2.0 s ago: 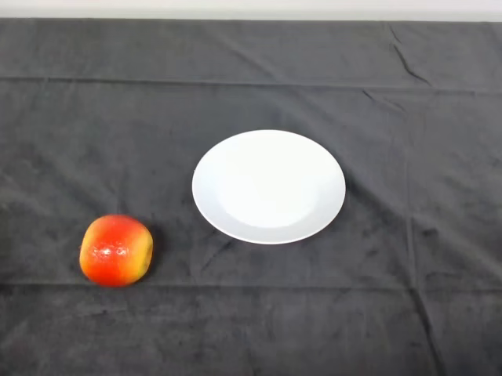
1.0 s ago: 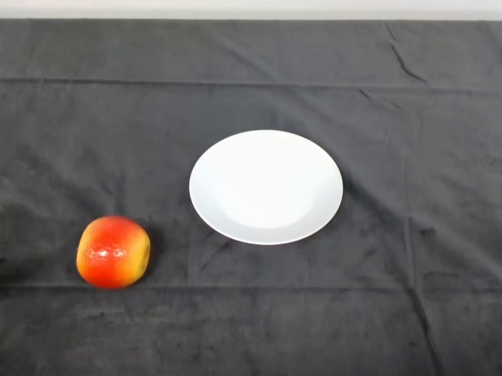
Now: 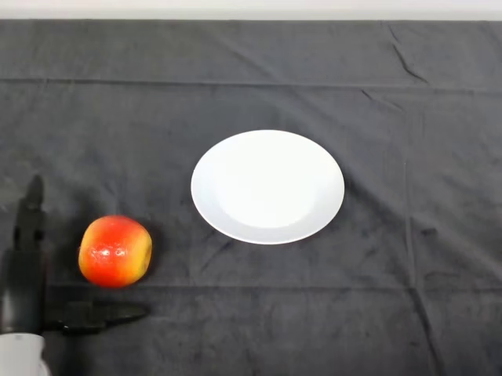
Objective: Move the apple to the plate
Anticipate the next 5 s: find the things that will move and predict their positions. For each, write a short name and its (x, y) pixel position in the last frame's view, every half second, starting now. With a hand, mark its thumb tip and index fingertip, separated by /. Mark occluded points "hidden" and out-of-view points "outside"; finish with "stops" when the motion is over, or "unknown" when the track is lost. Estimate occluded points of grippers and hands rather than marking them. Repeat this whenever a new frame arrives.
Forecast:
red and yellow apple: (116, 251) (120, 249) (134, 243) (138, 235) (148, 210) (203, 168) (238, 172) (260, 182) (266, 183) (271, 169) (271, 181)
black robot hand: (150, 311)/(38, 175) (179, 307)/(88, 166) (186, 274)/(145, 184) (184, 266)/(158, 190) (196, 240)/(166, 164) (242, 204)/(226, 122) (273, 207)/(260, 129) (290, 219)/(284, 143) (295, 222)/(285, 131) (296, 222)/(264, 100) (280, 230)/(251, 86)

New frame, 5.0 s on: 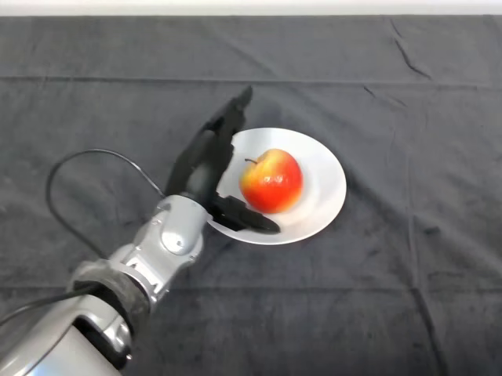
red and yellow apple: (271, 181) (265, 184) (256, 185) (253, 180) (256, 182) (256, 180) (256, 175) (242, 179) (260, 175) (245, 178) (253, 178)
black robot hand: (280, 230)/(251, 86) (217, 216)/(159, 64) (151, 226)/(36, 83) (60, 255)/(0, 137) outside outside outside outside outside outside outside

